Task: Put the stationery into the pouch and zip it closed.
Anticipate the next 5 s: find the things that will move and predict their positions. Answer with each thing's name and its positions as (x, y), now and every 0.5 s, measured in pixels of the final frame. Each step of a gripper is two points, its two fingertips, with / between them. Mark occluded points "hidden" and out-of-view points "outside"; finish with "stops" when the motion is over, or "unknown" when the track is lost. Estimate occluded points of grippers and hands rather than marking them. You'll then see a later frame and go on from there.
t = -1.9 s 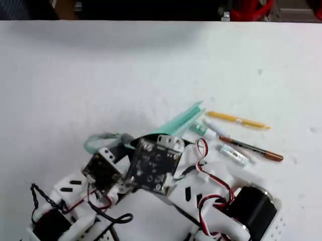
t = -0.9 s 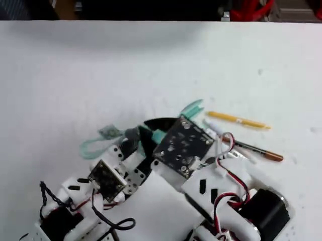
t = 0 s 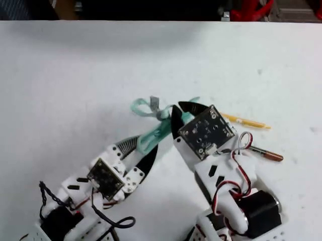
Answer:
teal mesh zipper pouch: (167, 130) (166, 130) (166, 130) (166, 130) (165, 130) (164, 130) (163, 129) (162, 129) (161, 129) stops
left gripper: (142, 136)/(158, 144) (142, 136)/(157, 144) (142, 136)/(157, 144) (142, 135)/(157, 144) (141, 135)/(156, 144) (141, 135)/(158, 146) (141, 136)/(162, 150) (140, 137)/(163, 149) (139, 137)/(157, 141) stops
right gripper: (174, 105)/(179, 102) (193, 83)/(198, 81) (169, 101)/(193, 88) (160, 110)/(179, 98) (154, 115)/(164, 110) (151, 118)/(155, 115) (150, 115)/(155, 112) (156, 108)/(161, 105) (172, 95)/(177, 92) (178, 92)/(182, 89) (158, 109)/(170, 106)

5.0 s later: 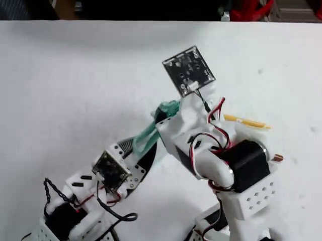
teal mesh zipper pouch: (159, 129) (158, 128) (156, 127) (155, 126) (155, 126) (150, 121) (145, 118) stops
brown and black marker: (251, 149) (251, 149) (251, 149) (251, 149) (251, 149) (251, 149) (251, 149) (251, 149) (249, 151) (252, 156) (249, 147)
left gripper: (139, 137)/(157, 141) (136, 135)/(157, 141) (132, 134)/(157, 141) (133, 134)/(153, 136) (133, 134)/(153, 137) (128, 130)/(147, 132) (124, 126)/(141, 126) stops
right gripper: (158, 109)/(170, 106) (156, 105)/(164, 102) (153, 102)/(158, 98) (161, 91)/(166, 88) (182, 101)/(214, 92) (224, 114)/(254, 106) (242, 129)/(264, 119) (242, 145)/(256, 129) (243, 152)/(253, 138) (245, 160)/(251, 149) (244, 151)/(250, 142)

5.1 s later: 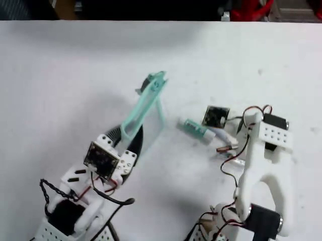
brown and black marker: (249, 144) (249, 141) (245, 140) (246, 134) hidden (136, 107) (130, 98) (126, 92) (130, 93) hidden hidden
left gripper: (125, 125)/(142, 125) (125, 125)/(142, 125) (125, 125)/(142, 125) (125, 125)/(142, 125) (125, 125)/(142, 125) (125, 125)/(142, 125) (125, 125)/(142, 125) (125, 126)/(146, 128) (125, 129)/(151, 134) stops
right gripper: (244, 149)/(250, 140) (243, 147)/(249, 137) (242, 143)/(246, 135) (240, 130)/(245, 123) (221, 104)/(229, 99) (153, 109)/(164, 101) (119, 101)/(131, 93) (117, 93)/(127, 86) (122, 95)/(132, 90) (137, 107)/(161, 86) (168, 94)/(197, 77)

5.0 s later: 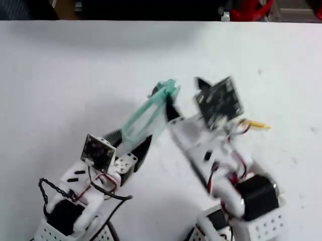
yellow pen: (238, 120) (238, 120) (238, 120) (235, 123) (230, 126) hidden hidden (147, 84) (131, 93) hidden hidden
right gripper: (168, 94)/(197, 77) (227, 101)/(253, 93) (231, 121)/(247, 107) (225, 128)/(233, 115) (233, 115)/(238, 109) (227, 95)/(234, 90) (179, 88)/(190, 82) (140, 89)/(152, 83) (132, 102)/(152, 88) (165, 112)/(199, 87) (197, 122)/(225, 102)

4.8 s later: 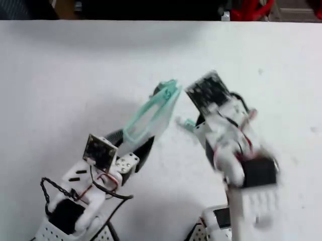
teal mesh zipper pouch: (151, 118) (138, 113) (136, 112) (136, 112) (138, 113) (147, 117) (149, 117) (148, 117) (146, 116) (145, 116) (138, 114)
green and white glue stick: (197, 129) (197, 129) hidden (195, 130) hidden (154, 98) (136, 97) hidden hidden hidden hidden
left gripper: (126, 129)/(154, 136) (113, 125)/(140, 126) (111, 124)/(137, 124) (111, 124)/(137, 124) (113, 124)/(142, 126) (123, 128)/(151, 134) (126, 129)/(153, 136) (124, 128)/(152, 134) (121, 128)/(150, 133) (119, 128)/(147, 131) (112, 125)/(140, 126)
right gripper: (200, 113)/(233, 94) (193, 134)/(214, 114) (191, 136)/(203, 121) (193, 136)/(199, 123) (204, 100)/(214, 92) (154, 97)/(173, 84) (125, 99)/(141, 87) (136, 94)/(156, 81) (155, 87)/(182, 71) (212, 100)/(239, 88) (219, 132)/(233, 120)

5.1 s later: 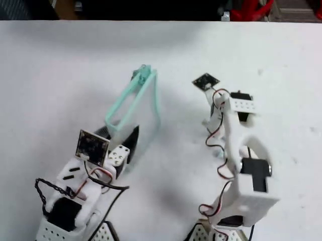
teal mesh zipper pouch: (136, 113) (137, 114) (139, 114) (142, 115) stops
pale lavender pen: (229, 142) hidden hidden hidden (127, 89) (148, 83) hidden hidden hidden hidden hidden
left gripper: (110, 125)/(139, 125) (111, 125)/(140, 126) (113, 125)/(143, 128) (117, 126)/(147, 131) stops
right gripper: (218, 139)/(228, 127) (222, 125)/(230, 117) (201, 110)/(209, 103) (143, 94)/(155, 85) (114, 86)/(127, 76) (140, 79)/(157, 68) (165, 80)/(200, 64) (216, 113)/(246, 102) (226, 150)/(244, 136) (230, 135)/(244, 124) (234, 119)/(245, 111)

